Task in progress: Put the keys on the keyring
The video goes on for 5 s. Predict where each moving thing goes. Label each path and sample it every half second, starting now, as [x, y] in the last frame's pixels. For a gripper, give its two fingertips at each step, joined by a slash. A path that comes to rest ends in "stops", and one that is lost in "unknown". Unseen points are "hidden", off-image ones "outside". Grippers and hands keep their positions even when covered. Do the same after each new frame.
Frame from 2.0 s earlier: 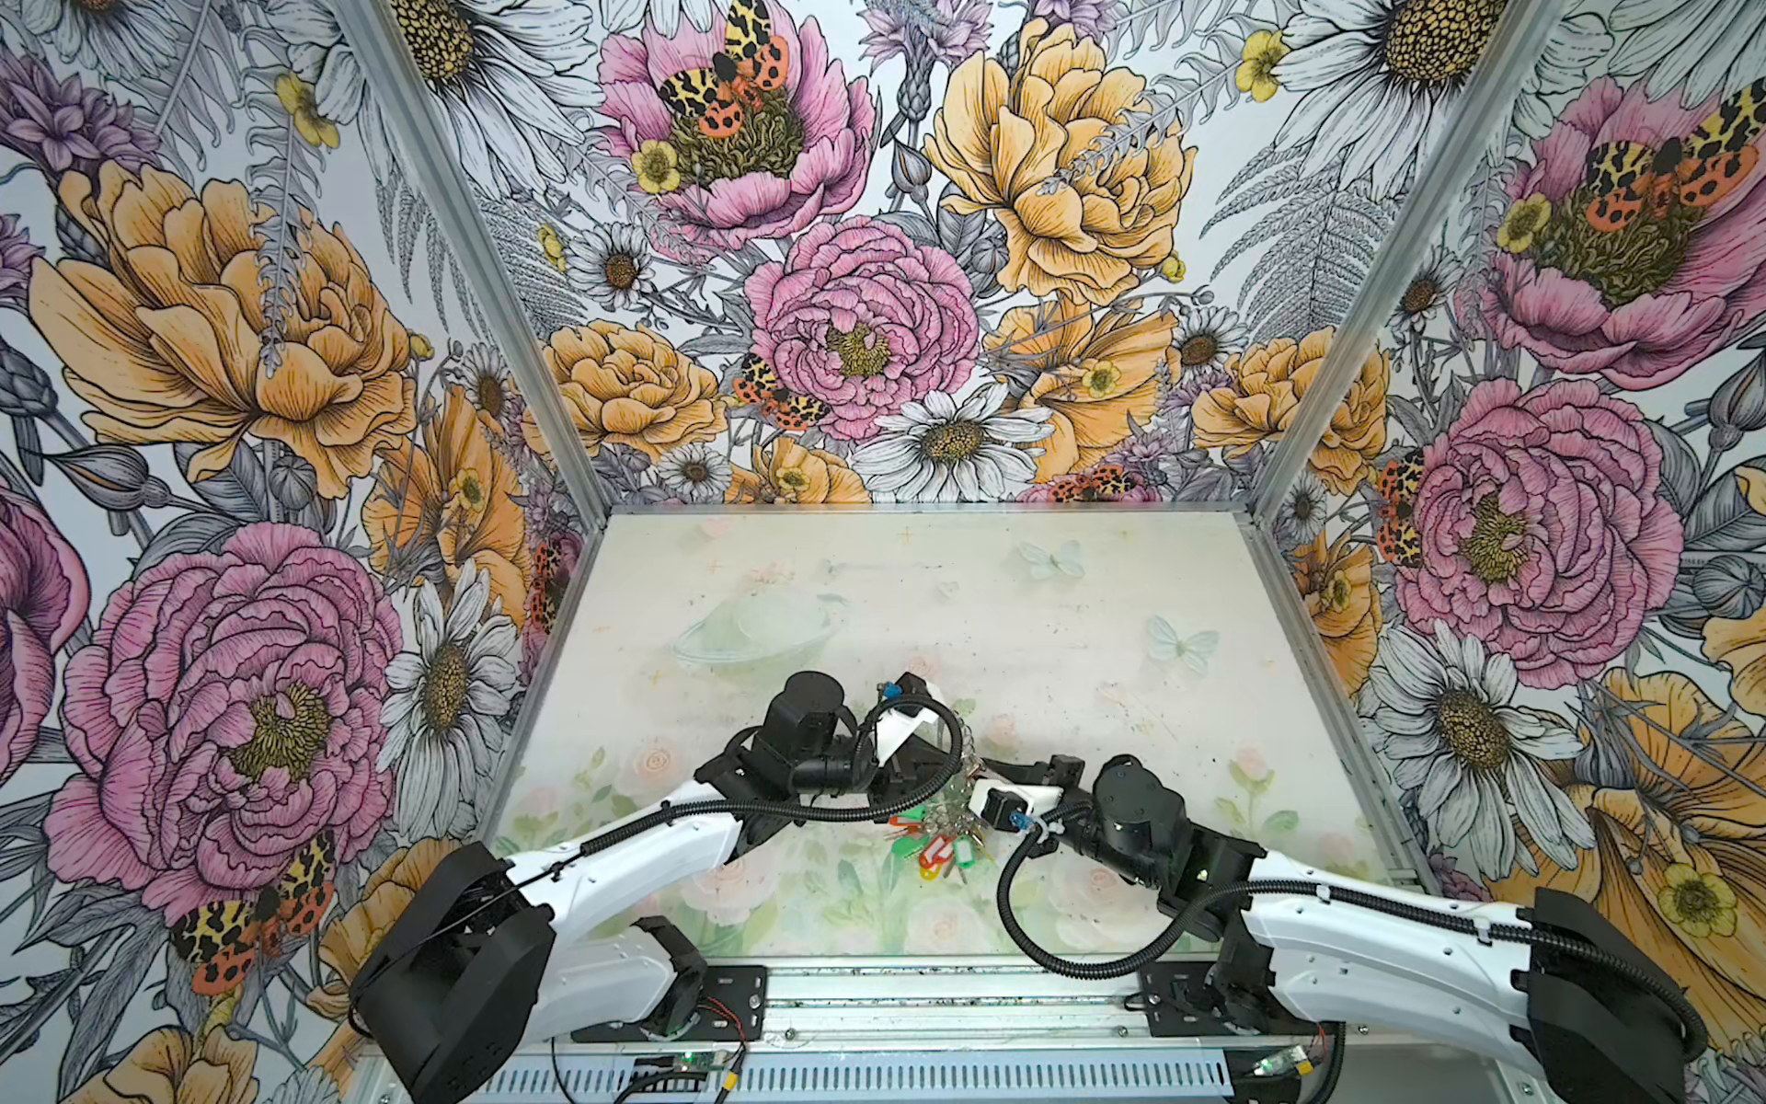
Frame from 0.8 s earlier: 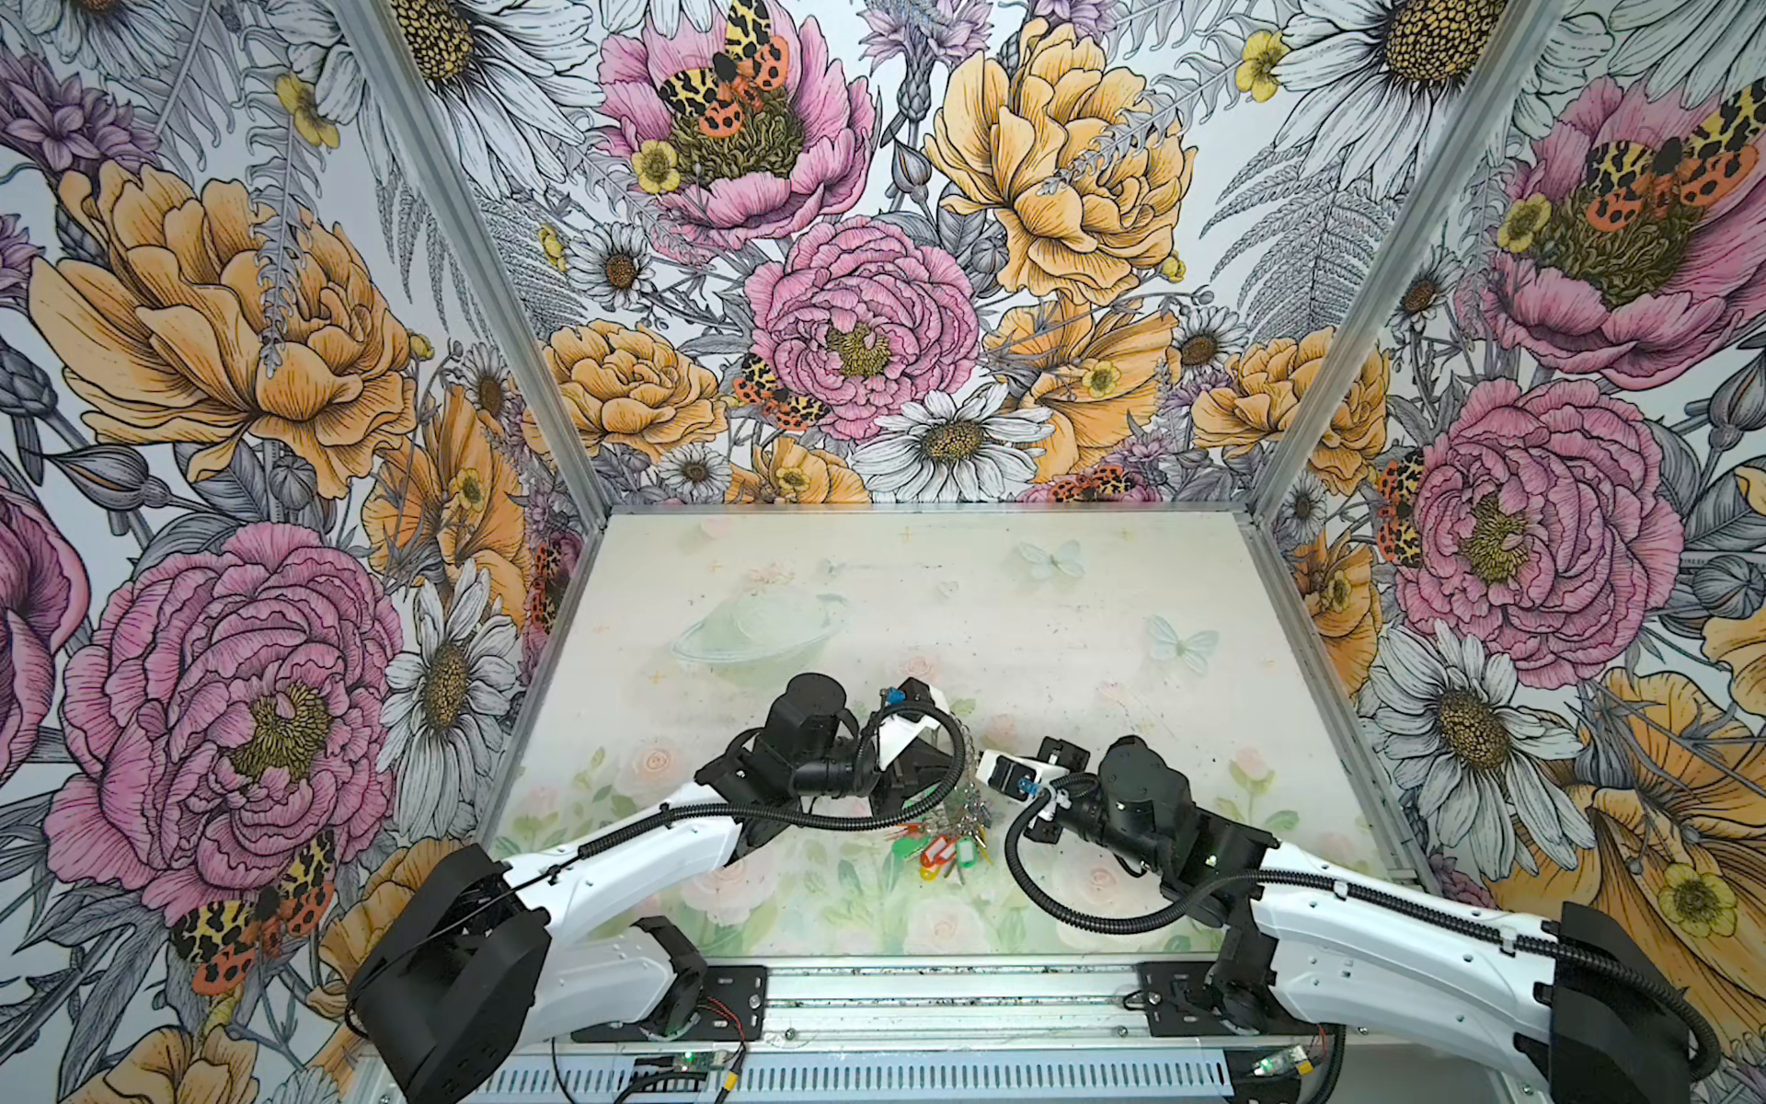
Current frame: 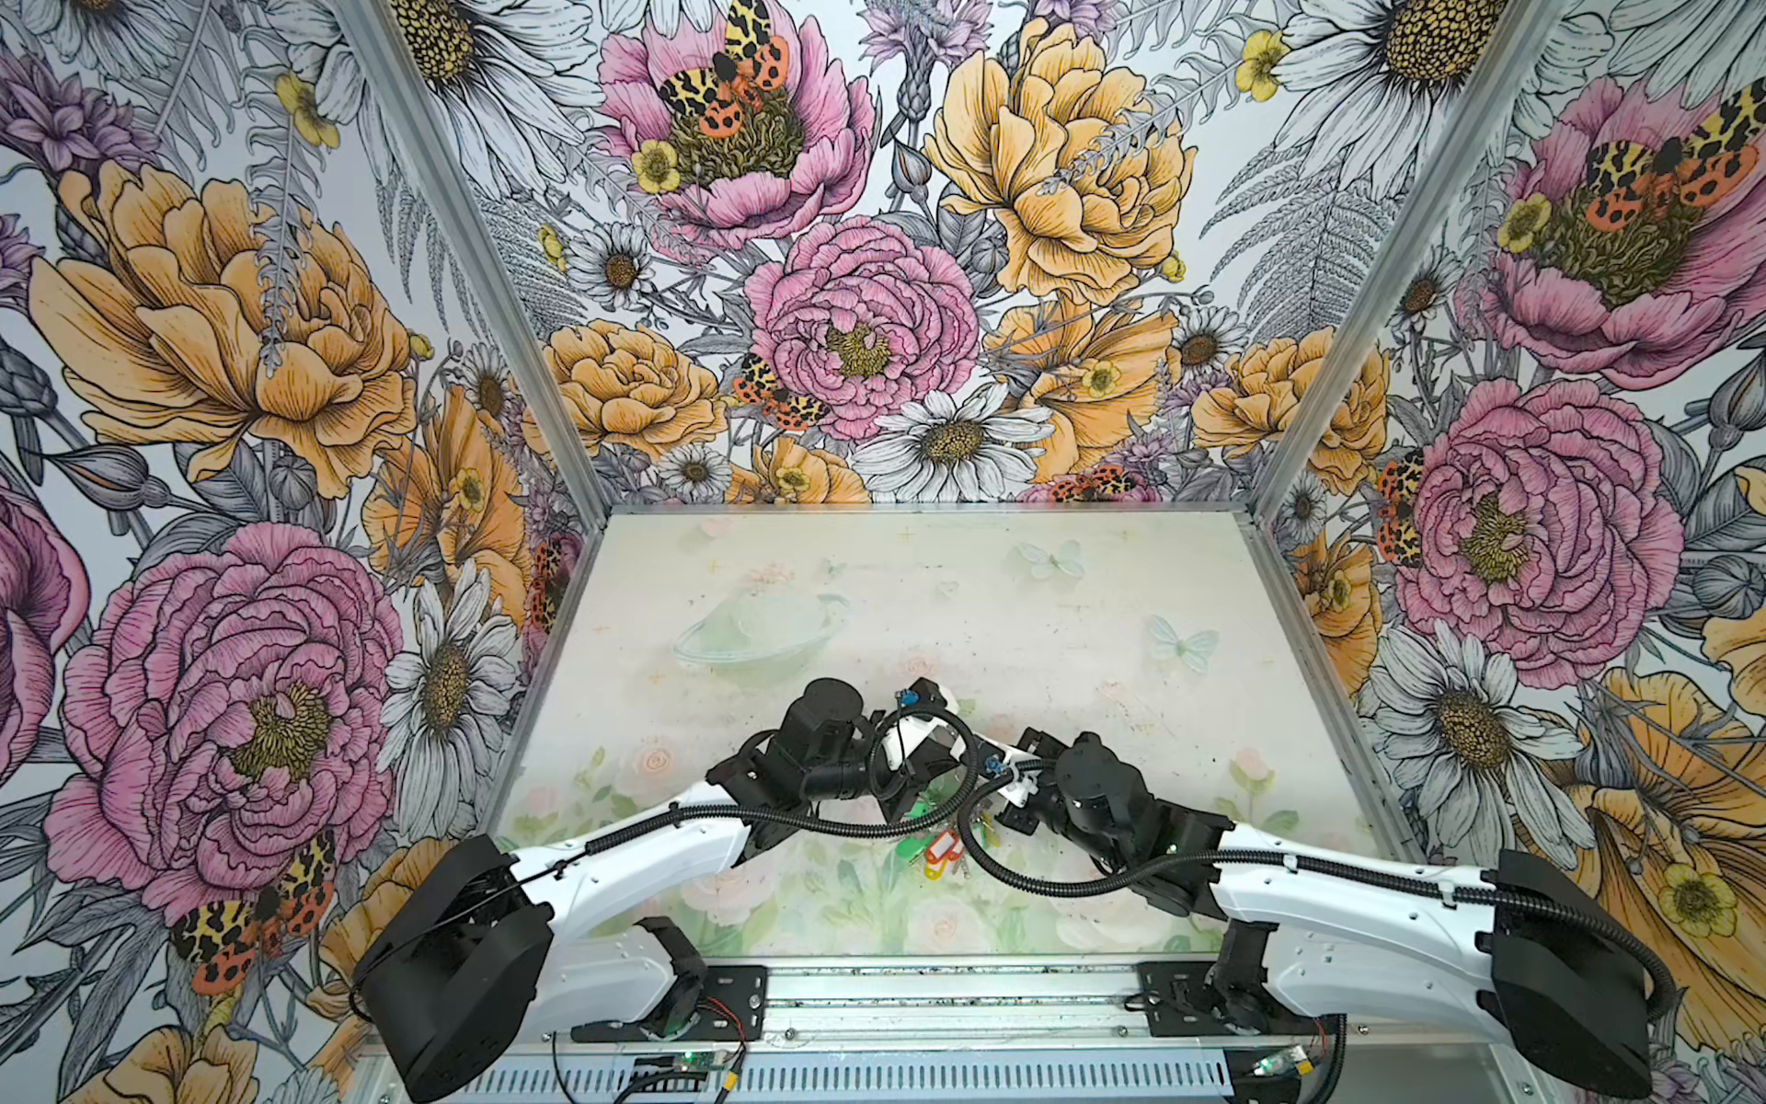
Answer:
metal keyring plate with tagged keys: [944, 798] [944, 796] [944, 793] [948, 788] [956, 780] stops
robot's left gripper: [962, 760]/[962, 761] [962, 754]/[963, 755] [964, 759]/[964, 760] [965, 757]/[965, 758] [965, 758]/[966, 758] [952, 726]/[954, 730] [981, 711]/[991, 722] [1015, 716]/[1020, 727] [1020, 727]/[1022, 732] stops
robot's right gripper: [970, 747]/[971, 746] [970, 742]/[970, 741] [962, 744]/[963, 743] [960, 744]/[965, 736] [973, 745]/[980, 731] [1046, 700]/[1063, 690] [1090, 701]/[1111, 701] stops

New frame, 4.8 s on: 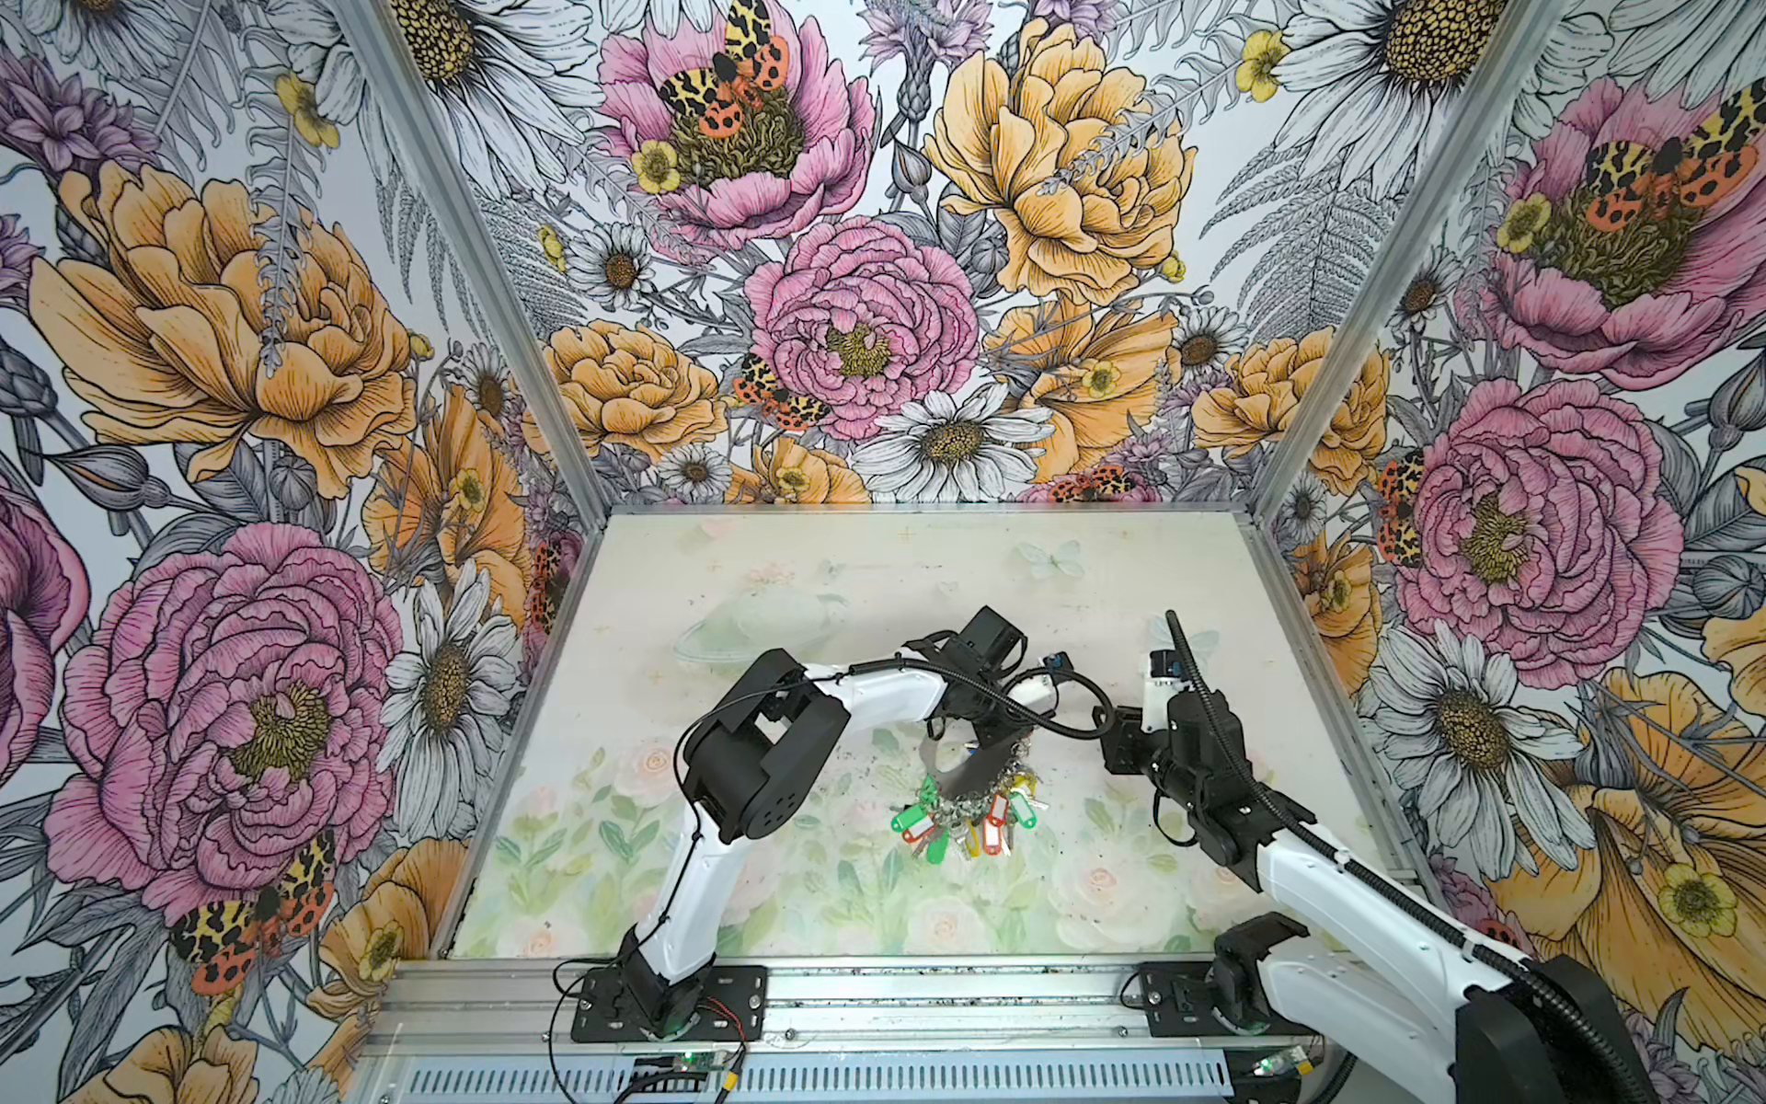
metal keyring plate with tagged keys: [971, 778] [963, 778] [956, 780] [946, 806] [949, 811] [949, 811] [943, 817] [939, 821] stops
robot's left gripper: [1027, 726]/[1028, 727] [1011, 727]/[1011, 728] [992, 723]/[993, 724] [971, 767]/[971, 768] [970, 778]/[970, 779] stops
robot's right gripper: [1096, 711]/[1116, 712] [1089, 715]/[1108, 715] [1024, 740]/[1036, 730] [1005, 761]/[1012, 748] [989, 783]/[991, 774] [984, 788]/[986, 780] [975, 791]/[977, 785] [977, 788]/[978, 786] [978, 793]/[978, 792] [979, 791]/[980, 790] [981, 787]/[984, 778]

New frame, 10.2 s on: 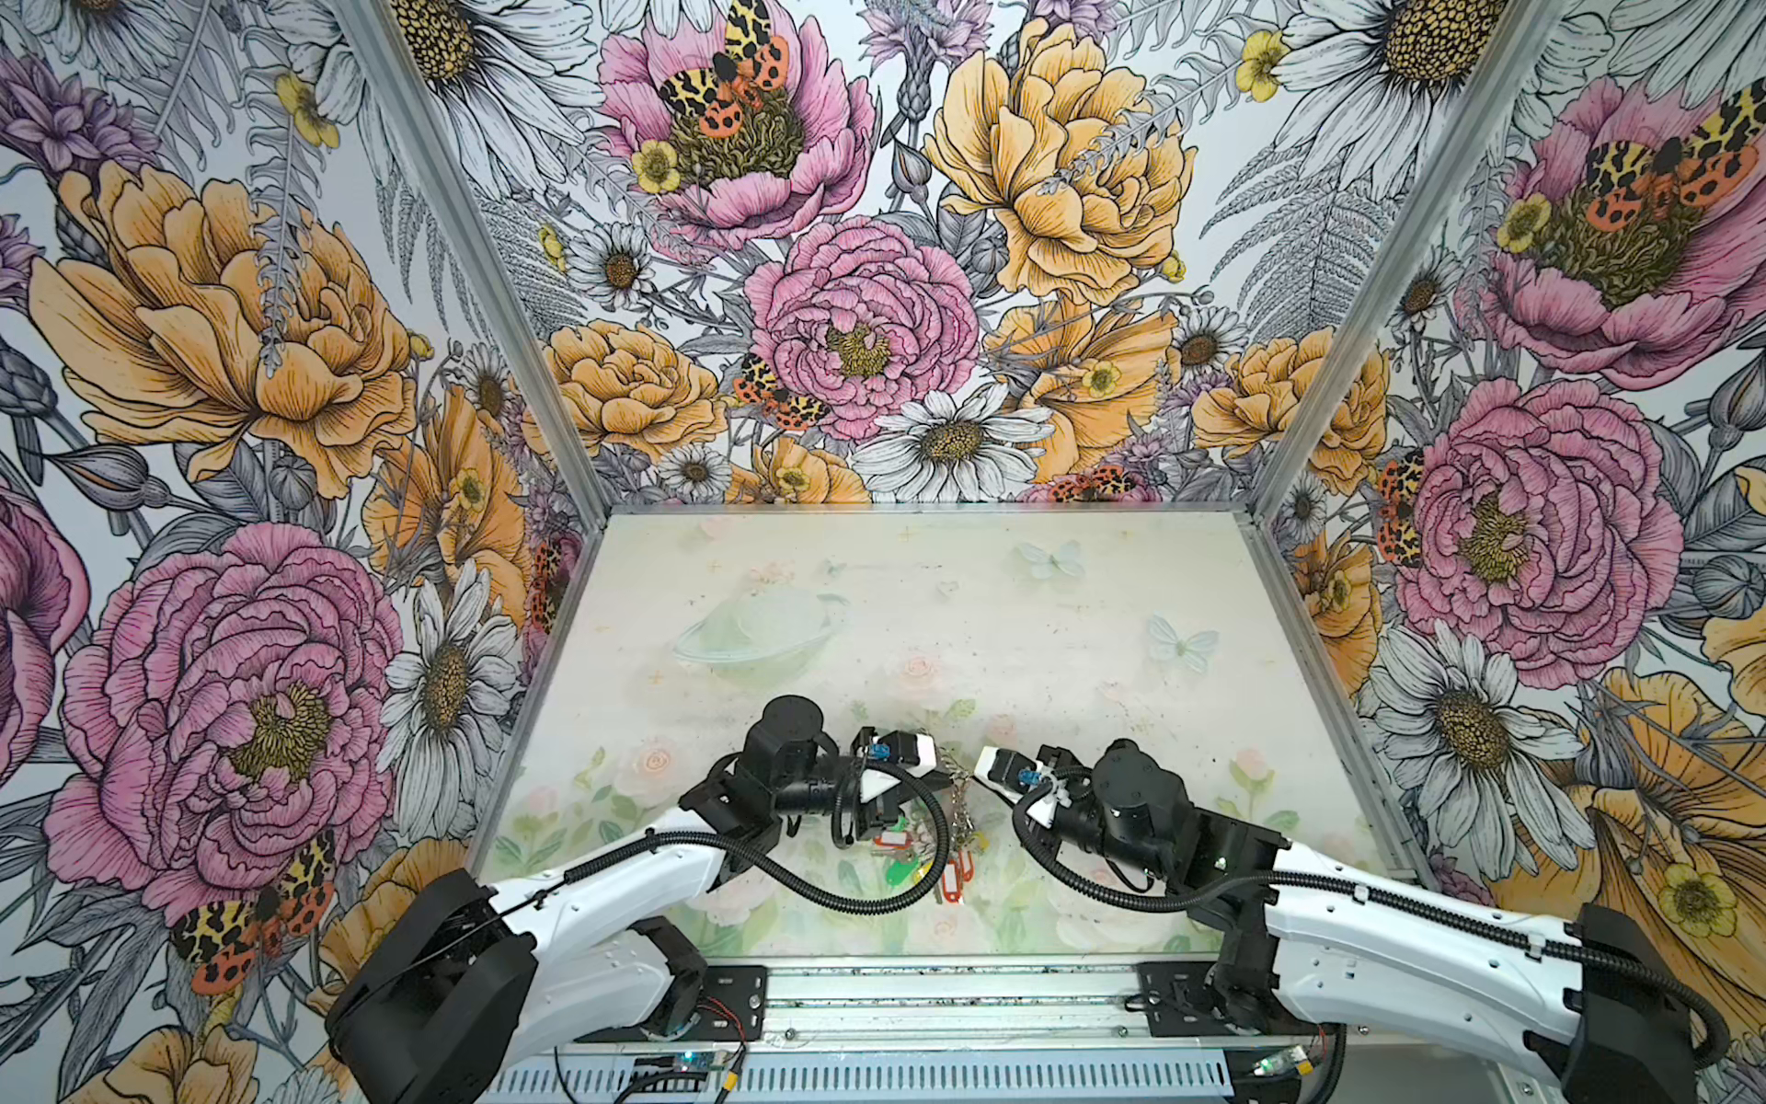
robot's right gripper: [977, 774]/[978, 772] [979, 771]/[980, 770] [979, 773]/[979, 772] [981, 770]/[981, 769] [981, 771]/[981, 770] [978, 772]/[978, 771] [975, 766]/[976, 765] [977, 773]/[981, 765] [973, 804]/[977, 784] [971, 816]/[972, 809] [974, 791]/[974, 790]

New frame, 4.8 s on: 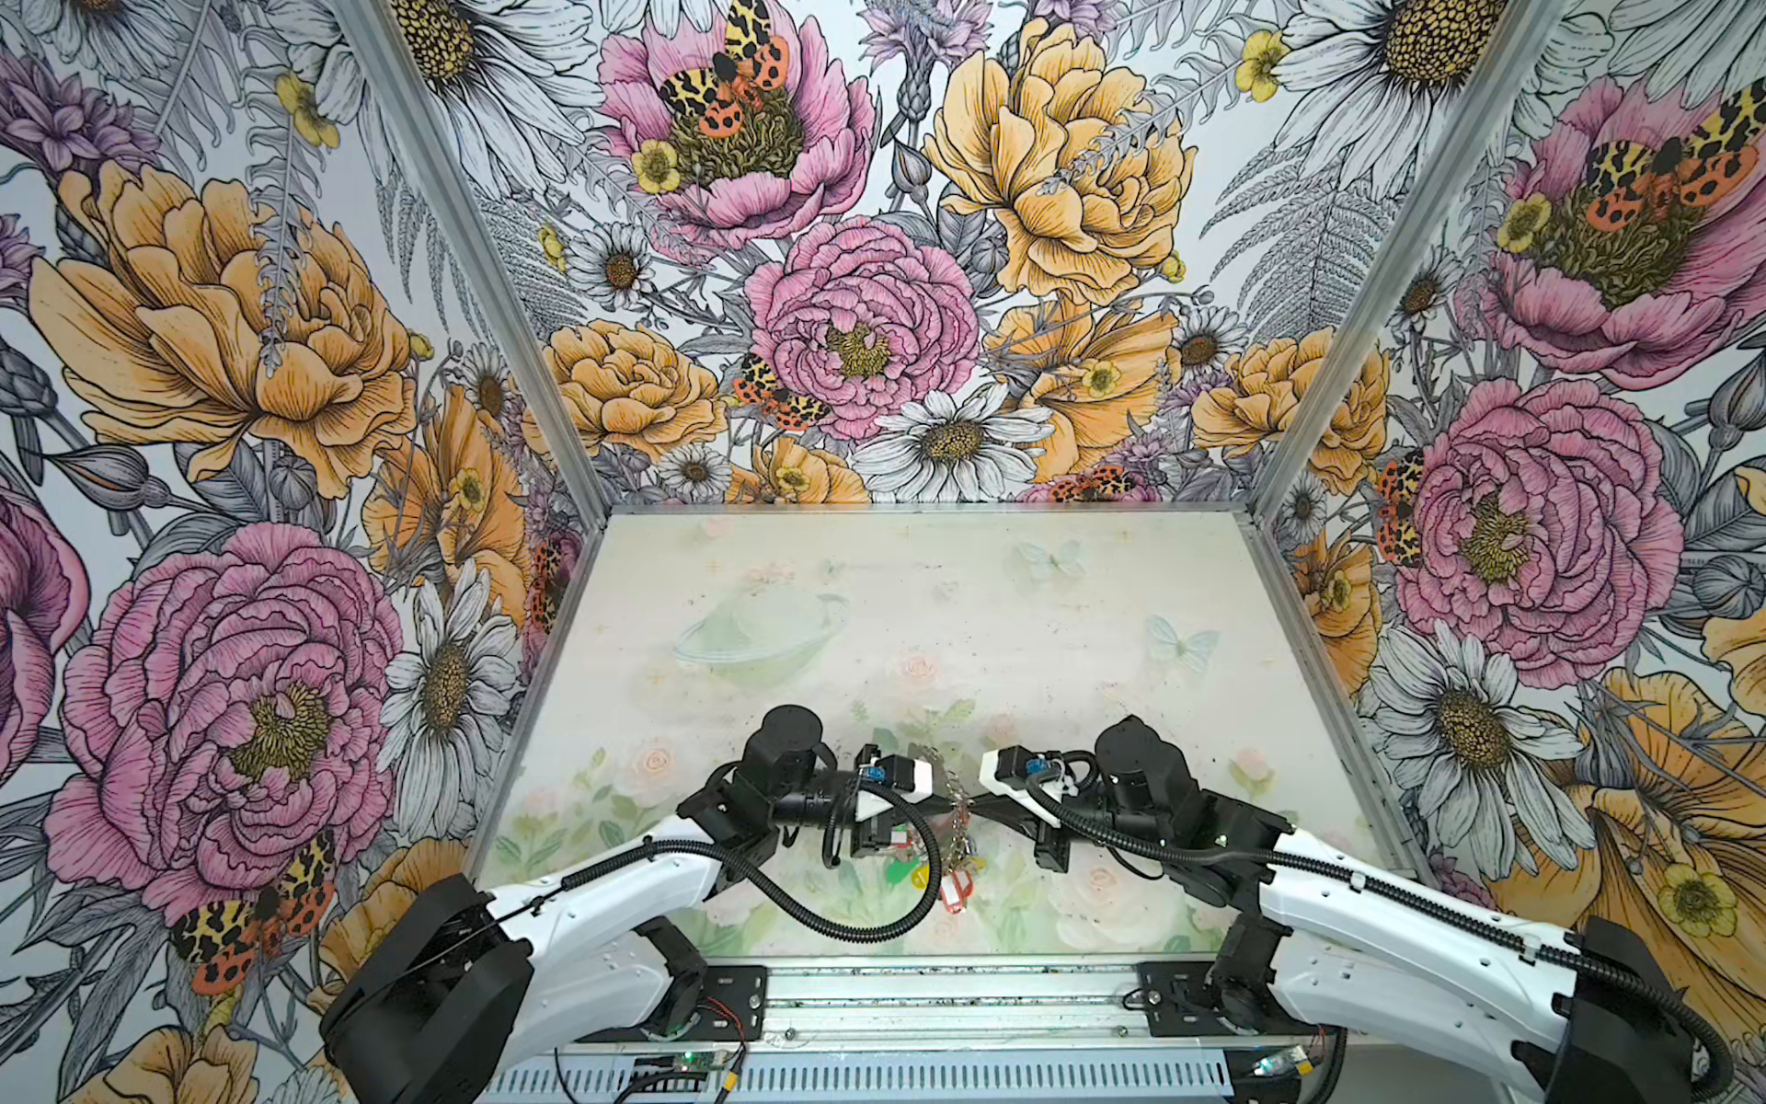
robot's right gripper: [970, 804]/[971, 803] [969, 775]/[970, 774] [971, 774]/[978, 760] [975, 788]/[979, 774] [974, 802]/[975, 794] [970, 812]/[972, 802] [969, 814]/[972, 800] [966, 819]/[969, 803] [964, 821]/[965, 810] [963, 818]/[963, 817] [973, 798]/[974, 796]

